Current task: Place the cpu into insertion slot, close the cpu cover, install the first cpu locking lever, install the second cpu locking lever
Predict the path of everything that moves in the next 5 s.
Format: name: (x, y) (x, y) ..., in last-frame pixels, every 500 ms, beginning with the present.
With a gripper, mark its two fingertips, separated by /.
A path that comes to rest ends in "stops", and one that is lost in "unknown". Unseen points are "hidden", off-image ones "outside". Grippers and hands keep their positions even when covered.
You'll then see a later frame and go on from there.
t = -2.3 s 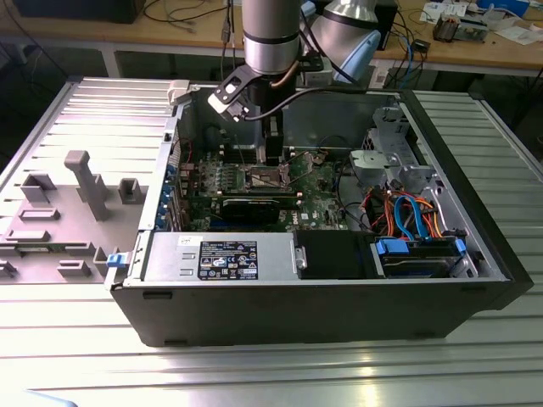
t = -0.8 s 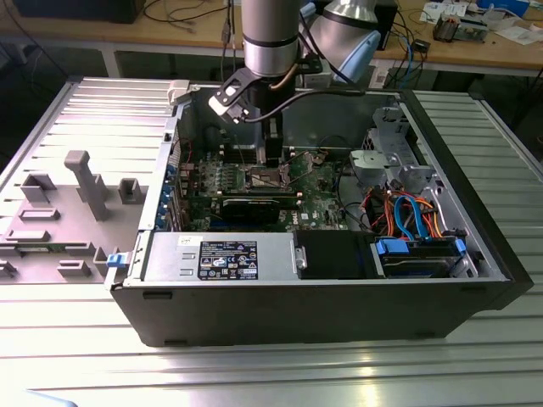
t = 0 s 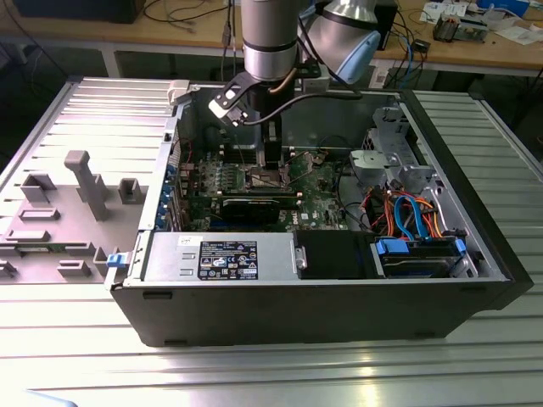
square silver CPU: (269, 159) (269, 161) (269, 163) (268, 167) (268, 169) (267, 170) (266, 171) stops
gripper: (271, 178)/(270, 161) (271, 180)/(269, 164) (270, 182)/(269, 166) (270, 185)/(269, 169) (269, 188)/(268, 171) (267, 190)/(266, 174) (266, 192)/(265, 176) stops

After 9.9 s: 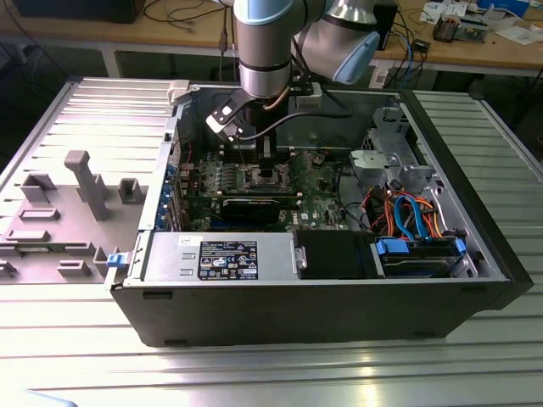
gripper: (266, 188)/(265, 177) (266, 183)/(266, 182) (266, 183)/(266, 182) (266, 183)/(266, 182) (266, 183)/(266, 182) (266, 179)/(266, 179) (267, 175)/(267, 175) (265, 175)/(265, 175) (264, 175)/(264, 175) (264, 174)/(264, 174) (265, 169)/(265, 169)

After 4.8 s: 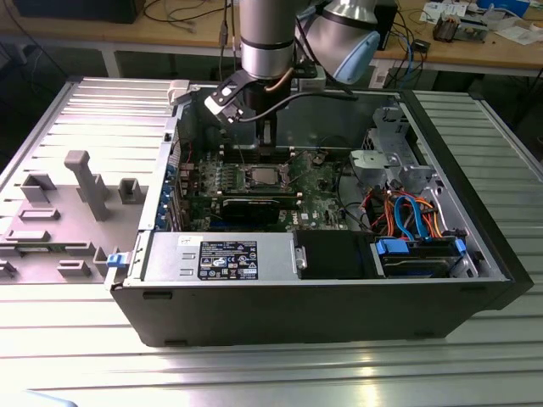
gripper: (264, 171)/(264, 171) (265, 164)/(265, 164) (265, 161)/(265, 161) (265, 161)/(265, 161) (265, 161)/(265, 161) (266, 161)/(266, 161) (268, 161)/(268, 161) (268, 161)/(268, 161) (268, 161)/(268, 161) (268, 160)/(268, 160) (269, 156)/(269, 156)

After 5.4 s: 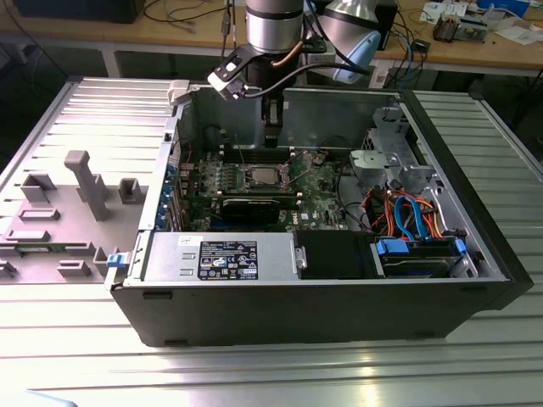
gripper: (270, 155)/(270, 155) (272, 155)/(272, 155) (273, 155)/(273, 155) (276, 156)/(276, 155) (277, 156)/(277, 155) (278, 156)/(278, 155) stops

